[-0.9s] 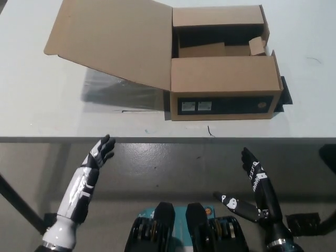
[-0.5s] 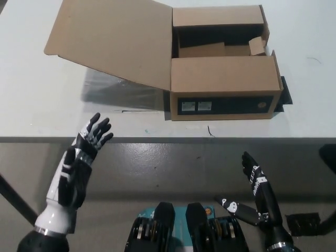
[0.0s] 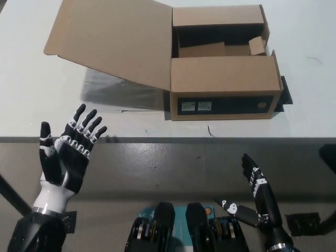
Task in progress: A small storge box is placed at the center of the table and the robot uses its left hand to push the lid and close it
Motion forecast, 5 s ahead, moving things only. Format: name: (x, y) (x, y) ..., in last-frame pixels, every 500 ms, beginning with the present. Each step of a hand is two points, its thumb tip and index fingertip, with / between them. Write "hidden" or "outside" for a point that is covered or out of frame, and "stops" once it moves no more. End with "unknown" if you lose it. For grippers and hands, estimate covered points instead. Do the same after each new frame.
brown cardboard box lid: (116, 40) (116, 40) (115, 39) (115, 38) (127, 29) (170, 28) (214, 39) (231, 47) (230, 42) stops
left robot hand: (45, 123)/(84, 104) (29, 106)/(78, 94) (26, 79)/(81, 67) (39, 66)/(92, 60) (63, 34)/(110, 40) (104, 10)/(146, 17) (157, 14)/(181, 25) (200, 42)/(204, 43) (210, 95)/(213, 71) (156, 165)/(168, 125) (131, 183)/(132, 145)

